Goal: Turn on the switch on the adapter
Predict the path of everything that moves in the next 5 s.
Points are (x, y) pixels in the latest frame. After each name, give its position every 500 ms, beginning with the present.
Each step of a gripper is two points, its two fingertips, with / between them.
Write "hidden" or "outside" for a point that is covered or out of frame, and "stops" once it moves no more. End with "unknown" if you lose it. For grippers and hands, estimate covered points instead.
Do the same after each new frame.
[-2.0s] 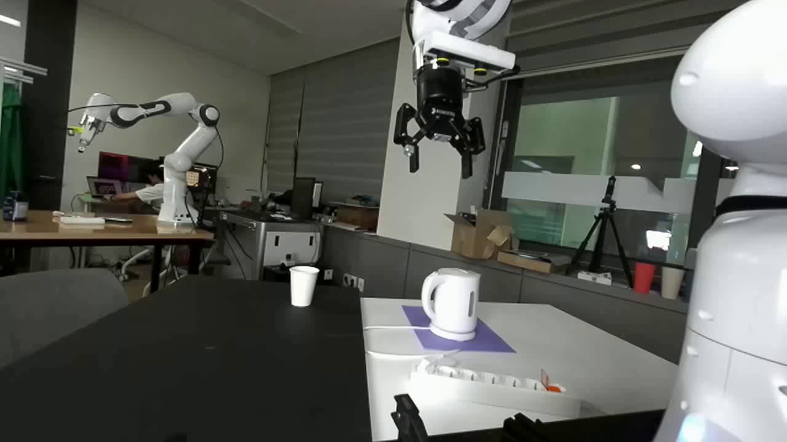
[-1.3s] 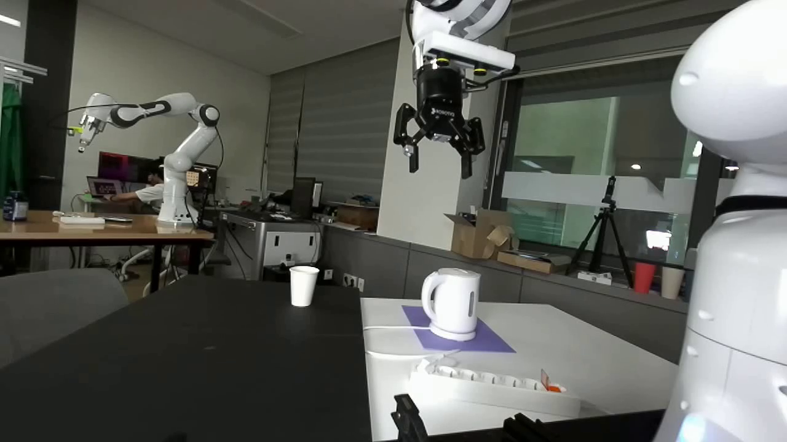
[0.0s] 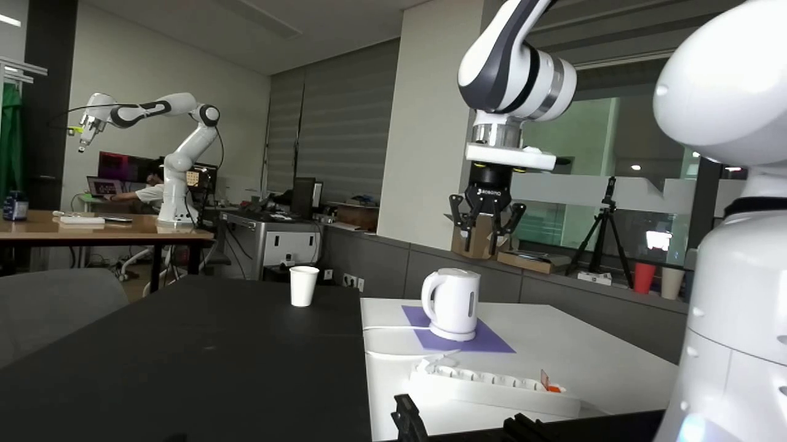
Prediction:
gripper: (490, 252)/(466, 249) (490, 253)/(490, 253) (496, 255)/(496, 255) (496, 255)/(496, 255) (511, 251)/(511, 251) (521, 289)/(521, 289) (526, 326)/(525, 325) (538, 353)/(538, 353) (556, 365)/(555, 365) stops

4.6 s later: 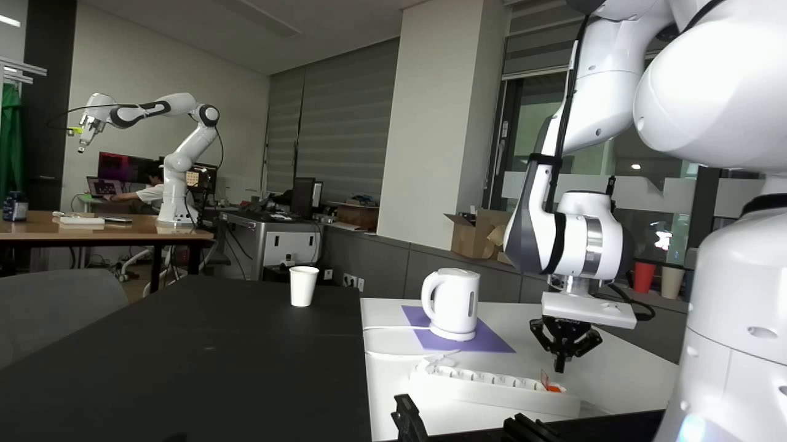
gripper: (559, 368)/(559, 368) (559, 368)/(559, 368) (559, 368)/(559, 368) (560, 369)/(559, 369) (556, 373)/(556, 373) (556, 378)/(556, 378) (556, 381)/(556, 381) (557, 382)/(557, 382) (560, 384)/(559, 384) stops

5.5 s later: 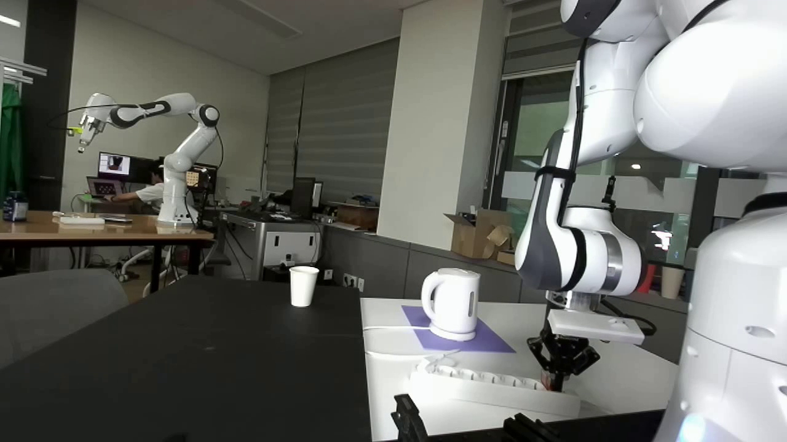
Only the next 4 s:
gripper: (556, 388)/(555, 388) (555, 387)/(555, 387) (555, 387)/(555, 387) (556, 387)/(556, 386) (568, 373)/(568, 373) (580, 356)/(571, 354) (577, 336)/(546, 328) (580, 326)/(537, 314) (590, 333)/(546, 322)

